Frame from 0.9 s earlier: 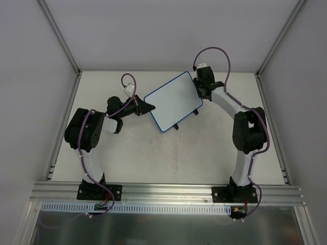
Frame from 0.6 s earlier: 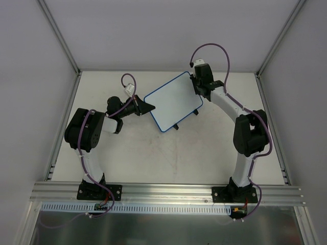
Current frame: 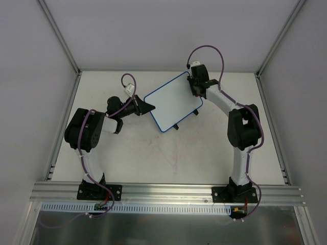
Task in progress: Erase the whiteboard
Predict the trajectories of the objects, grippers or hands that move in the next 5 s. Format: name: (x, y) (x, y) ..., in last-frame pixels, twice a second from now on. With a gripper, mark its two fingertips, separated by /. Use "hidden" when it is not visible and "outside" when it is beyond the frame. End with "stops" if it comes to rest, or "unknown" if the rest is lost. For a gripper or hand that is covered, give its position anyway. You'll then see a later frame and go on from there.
red bone-shaped eraser: (195, 90) (201, 100) hidden (192, 116) (189, 126) (187, 132) (185, 143) (185, 145) stops
robot's left gripper: (156, 107)/(156, 107) (155, 107)/(155, 107) (156, 107)/(156, 107) (156, 108)/(156, 108) (156, 109)/(157, 109) (155, 112)/(157, 111) (153, 117)/(157, 116) (145, 126)/(152, 125) (134, 119)/(142, 122) (122, 126)/(134, 128) (121, 133)/(134, 135)
robot's right gripper: (195, 90)/(199, 89) (200, 100)/(204, 99) (193, 101)/(196, 100) (192, 117)/(196, 116) (189, 128)/(192, 126) (185, 133)/(188, 132) (178, 147)/(189, 142) (176, 144)/(189, 137) (192, 128)/(205, 124) (200, 137)/(214, 135) (200, 136)/(214, 134)

